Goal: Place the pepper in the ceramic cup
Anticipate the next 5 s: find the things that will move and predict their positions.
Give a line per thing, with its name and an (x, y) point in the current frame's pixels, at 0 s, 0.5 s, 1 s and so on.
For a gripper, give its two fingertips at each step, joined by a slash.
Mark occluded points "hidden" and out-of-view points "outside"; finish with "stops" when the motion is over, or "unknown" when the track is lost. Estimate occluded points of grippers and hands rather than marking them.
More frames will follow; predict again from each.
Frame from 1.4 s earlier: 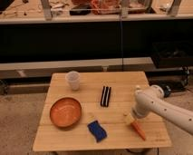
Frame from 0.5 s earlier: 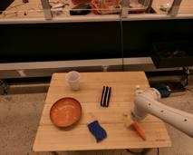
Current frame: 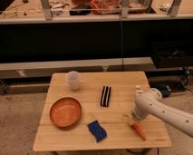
orange tapered pepper: (138, 131) (136, 126) (133, 122) (131, 118) (128, 113) (126, 109) (123, 104) (121, 100) (117, 97) (114, 94) (110, 91)
robot's right gripper: (137, 121)/(128, 127) (134, 123)/(132, 124) (136, 121)/(135, 121) (136, 116)/(129, 121) (132, 111)/(129, 114) (127, 104)/(126, 105) (120, 99)/(119, 100) (113, 95)/(112, 96) (109, 92)/(108, 92) (104, 88)/(103, 89) (101, 83)/(100, 84)

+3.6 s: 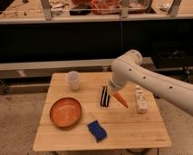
orange tapered pepper: (120, 99) (117, 96) (113, 94) (109, 91) (106, 88) (102, 85) (98, 83) (95, 80) (91, 77) (87, 74) (84, 71)
robot's right gripper: (113, 95)/(112, 96) (107, 91)/(106, 91) (103, 86)/(102, 87) (100, 83)/(100, 84) (96, 79)/(95, 80) (93, 76)/(93, 77) (89, 74)/(88, 74) (83, 72)/(82, 73) (79, 72)/(79, 73) (78, 72)/(78, 73) (77, 72)/(76, 73)

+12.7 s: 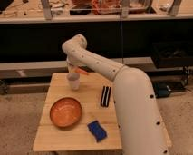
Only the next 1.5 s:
robot's right gripper: (74, 72)/(74, 73) (73, 69)/(71, 76) (73, 68)/(70, 77) (74, 66)/(70, 77)

